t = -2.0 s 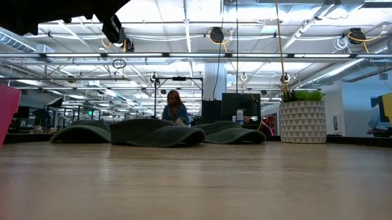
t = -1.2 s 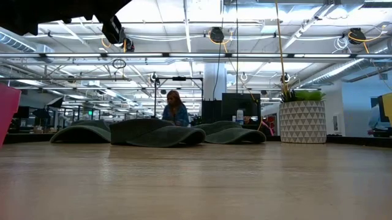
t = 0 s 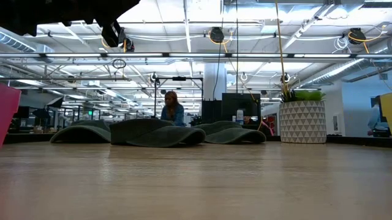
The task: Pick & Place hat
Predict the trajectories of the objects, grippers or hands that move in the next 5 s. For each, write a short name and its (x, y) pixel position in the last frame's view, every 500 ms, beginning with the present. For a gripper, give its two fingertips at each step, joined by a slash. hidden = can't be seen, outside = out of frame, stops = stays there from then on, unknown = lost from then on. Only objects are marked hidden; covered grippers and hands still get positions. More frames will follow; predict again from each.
robot's left gripper: outside outside outside outside outside (143, 20)/(142, 16) (152, 32)/(152, 30) (131, 57)/(131, 57) (91, 90)/(91, 90) (80, 115)/(80, 115) (85, 117)/(84, 117)
robot's right gripper: outside outside outside outside (334, 47)/(336, 48) (240, 76)/(241, 76) (226, 71)/(226, 71) (250, 55)/(250, 55) (255, 48)/(255, 49) (262, 45)/(262, 46) (262, 52)/(262, 53)

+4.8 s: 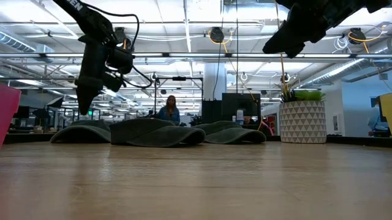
dark green visor hat: (85, 131) (83, 132) (81, 133) (79, 131) (82, 108) (58, 74) (58, 40) (34, 25) hidden hidden hidden
robot's left gripper: (81, 116)/(81, 116) (89, 119)/(88, 119) (81, 129)/(80, 128) (73, 126)/(73, 126) (82, 98)/(82, 97) (61, 60)/(62, 60) (52, 15)/(53, 15) outside outside outside outside
robot's right gripper: (263, 51)/(262, 52) (262, 52)/(262, 53) (262, 52)/(262, 53) (262, 53)/(262, 53) (262, 53)/(262, 53) (257, 44)/(256, 45) (236, 22)/(236, 23) (232, 25)/(232, 25) (231, 17)/(231, 17) (230, 5)/(230, 6) (230, 0)/(230, 1)

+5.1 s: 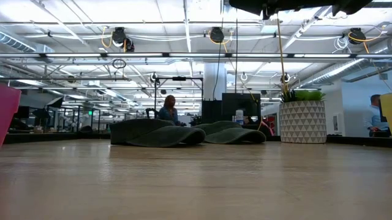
robot's right gripper: (230, 1)/(230, 1) (230, 0)/(230, 1) (230, 4)/(230, 5) (230, 9)/(230, 9) stops

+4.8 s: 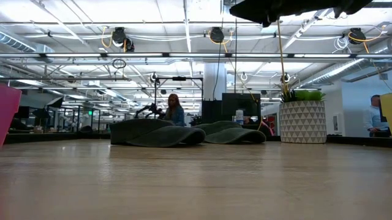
pink plastic bin: (9, 112) (10, 116) (11, 119) stops
robot's left gripper: outside outside outside outside outside outside outside outside outside outside (45, 68)/(36, 62)

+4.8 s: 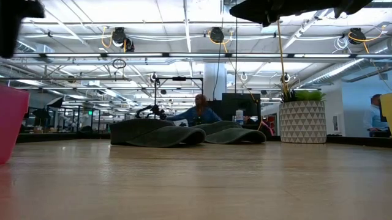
dark green visor hat: (157, 133) (157, 133) (157, 133) (157, 133) (157, 133) (157, 133) (157, 133) (157, 133) (157, 133) (159, 134) (175, 132)
robot's left gripper: outside (67, 93)/(63, 90) (30, 112)/(19, 112) (19, 111)/(5, 111) (103, 88)/(106, 88) (150, 100)/(157, 99) (199, 88)/(204, 85) (199, 99)/(204, 97) (162, 118)/(168, 116) (160, 133)/(166, 132) (175, 129)/(176, 129)
robot's right gripper: (230, 11)/(230, 12) (230, 11)/(230, 11) (230, 11)/(230, 11) (230, 11)/(230, 11) (230, 11)/(230, 11) (245, 15)/(245, 15) (248, 16)/(248, 16) (249, 23)/(249, 23) (250, 27)/(250, 27) stops

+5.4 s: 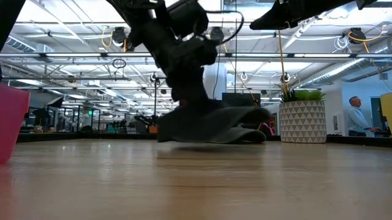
dark green visor hat: (209, 122) (220, 132) (222, 134) (222, 134) (222, 134) (222, 134) (222, 134) (222, 134) (223, 134) (228, 128) (261, 94)
robot's left gripper: (209, 111)/(209, 111) (225, 90)/(225, 89) (205, 75)/(205, 73) (183, 9)/(183, 7) (163, 3)/outside (156, 18)/(155, 15) (155, 12)/(154, 9) outside outside outside (157, 4)/(156, 2)
robot's right gripper: (250, 26)/(250, 26) (249, 23)/(249, 23) (251, 29)/(251, 29) (248, 15)/(247, 15) (224, 34)/(223, 34) (202, 56)/(201, 57) (219, 81)/(214, 86) (223, 117)/(219, 119) (225, 122)/(223, 123) (224, 122)/(224, 123) (248, 80)/(248, 80)

